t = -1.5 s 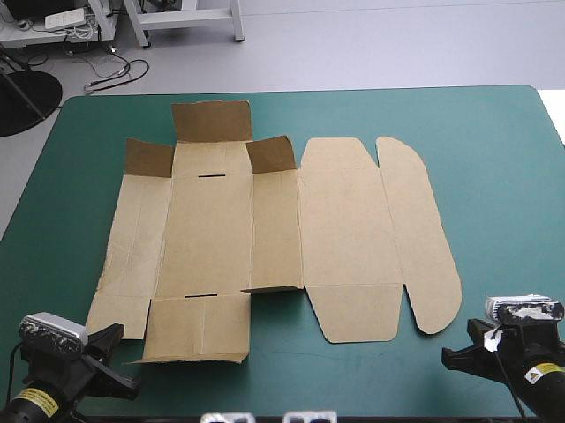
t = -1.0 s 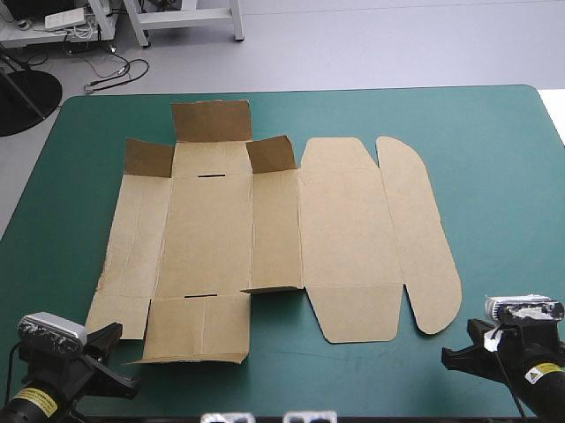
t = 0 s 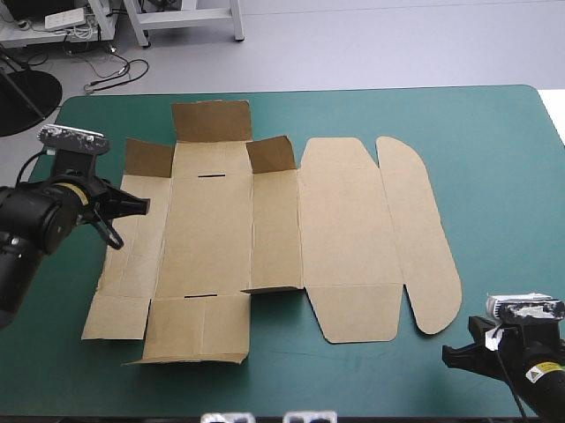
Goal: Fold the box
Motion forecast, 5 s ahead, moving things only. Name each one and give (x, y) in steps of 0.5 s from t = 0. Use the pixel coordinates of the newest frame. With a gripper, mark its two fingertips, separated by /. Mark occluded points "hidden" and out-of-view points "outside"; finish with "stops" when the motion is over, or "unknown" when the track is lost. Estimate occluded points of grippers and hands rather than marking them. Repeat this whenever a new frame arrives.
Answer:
brown cardboard box: (271, 236) (271, 236) (271, 236) (271, 236) (271, 236) (272, 236) (279, 238) (280, 256) (304, 278) (318, 291) (323, 298)
left gripper: (104, 181)/(109, 185) (103, 211)/(105, 216) (103, 242)/(102, 248) (107, 261)/(103, 269) (120, 260)/(110, 274) (145, 256)/(133, 268) (153, 256)/(148, 260) (170, 217)/(165, 221) (242, 183)/(238, 182) (290, 169)/(288, 164) (288, 186)/(287, 177)
right gripper: (469, 323)/(473, 317) (469, 324)/(473, 318) (469, 325)/(473, 319) (469, 326)/(473, 320) (469, 326)/(473, 320) (469, 326)/(473, 320) (469, 326)/(473, 320) (469, 326)/(473, 320) (469, 327)/(473, 321) (473, 313)/(478, 307) (484, 249)/(488, 241)

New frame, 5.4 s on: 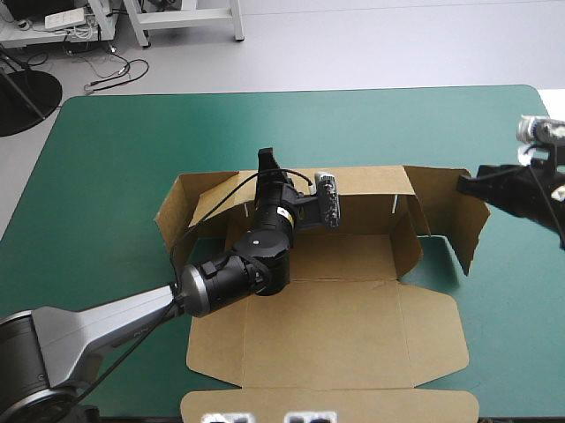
left gripper: (285, 190)/(284, 182) (284, 191)/(283, 182) (283, 192)/(282, 183) (282, 193)/(282, 184) (282, 194)/(282, 185) (282, 194)/(282, 185) (284, 194)/(283, 185) (286, 202)/(287, 175) (302, 217)/(306, 172) (326, 228)/(334, 195) (177, 99)/(185, 91)
right gripper: (478, 174)/(482, 167) (458, 185)/(461, 178) (438, 196)/(440, 189) (418, 207)/(419, 201) (400, 236)/(401, 228) (396, 251)/(401, 241) (394, 241)/(402, 239) (400, 227)/(409, 228) (406, 219)/(415, 221) stops

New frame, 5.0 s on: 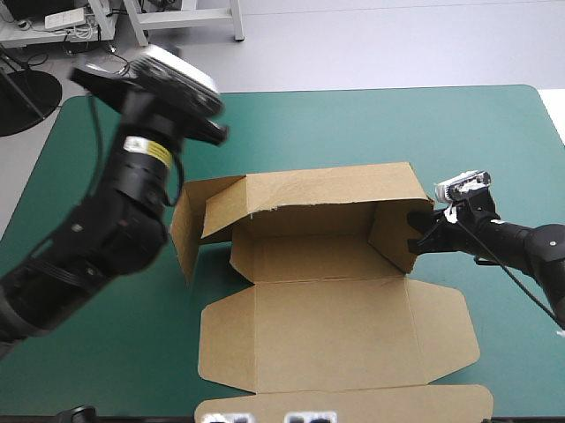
brown cardboard box: (329, 299) (320, 296) (320, 293) (321, 291) (321, 290) (321, 290) (320, 290) (305, 271) (295, 247) (294, 227) (301, 224)
left gripper: (162, 86)/(171, 81) (78, 129)/(80, 123) (53, 179)/(53, 172) (59, 201)/(59, 194) (62, 201)/(62, 195) (64, 202)/(64, 196) (64, 199)/(64, 193) (73, 207)/(73, 200) (107, 182)/(106, 176) (152, 146)/(151, 140) (168, 142)/(167, 135)
right gripper: (407, 218)/(416, 220) (411, 215)/(420, 217) (396, 205)/(407, 207) (392, 189)/(405, 191) (403, 171)/(417, 174) (394, 179)/(413, 179) (379, 199)/(402, 197) (377, 184)/(393, 184) (385, 156)/(397, 157) (394, 132)/(406, 134) (391, 132)/(402, 134)

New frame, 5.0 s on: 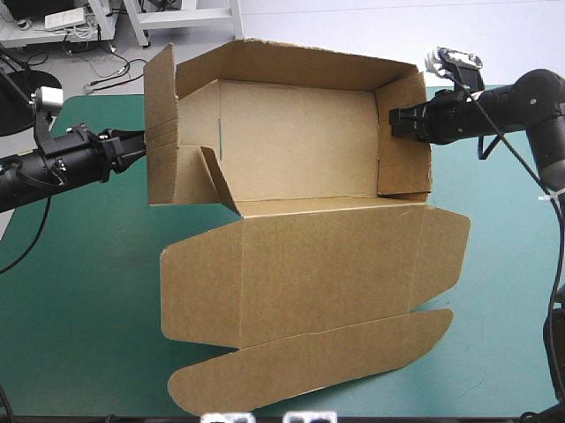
brown cardboard box: (302, 224) (294, 229) (289, 234) (287, 240) (284, 247) (284, 258) (287, 272) (279, 298) (275, 302) stops
left gripper: (168, 142)/(167, 135) (176, 149)/(175, 140) (185, 158)/(183, 148) (198, 167)/(196, 157) (198, 182)/(197, 172) (202, 194)/(196, 189) (212, 205)/(197, 207) (218, 230)/(201, 227) (218, 240)/(205, 236) (231, 232)/(198, 225) (173, 175)/(155, 166)
right gripper: (392, 132)/(403, 134) (376, 130)/(387, 133) (366, 131)/(377, 134) (359, 133)/(371, 136) (351, 139)/(363, 141) (351, 154)/(363, 156) (356, 174)/(368, 175) (355, 218)/(366, 218) (345, 237)/(362, 234) (348, 223)/(375, 219) (358, 211)/(386, 208)

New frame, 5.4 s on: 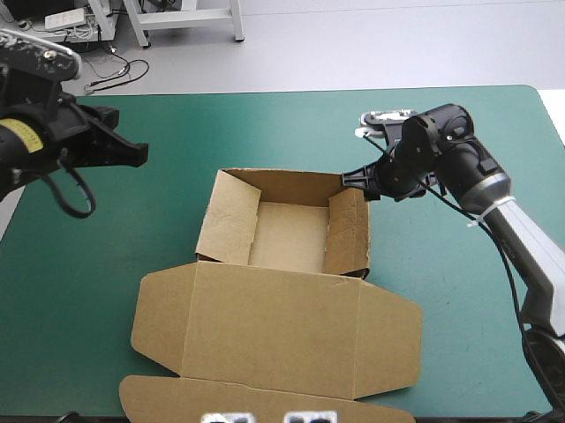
brown cardboard box: (275, 302) (288, 306) (323, 301) (417, 271) (467, 263) (473, 263) stops
left gripper: (117, 121)/(115, 110) (107, 207)/(104, 198) (100, 281)/(96, 274) (104, 312)/(98, 307) (100, 301)/(94, 297) (97, 300)/(91, 296) (116, 296)/(109, 290) (126, 297)/(119, 292) (142, 323)/(136, 318) (147, 323)/(141, 318) (151, 321)/(145, 316)
right gripper: (367, 200)/(396, 199) (367, 220)/(386, 217) (397, 227)/(408, 224) (516, 211)/(525, 209) (563, 219)/(563, 219) (563, 208)/(563, 208) (563, 183)/(563, 185) (552, 188)/(562, 185) (500, 312)/(506, 306) (488, 326)/(493, 319) (478, 333)/(482, 326)

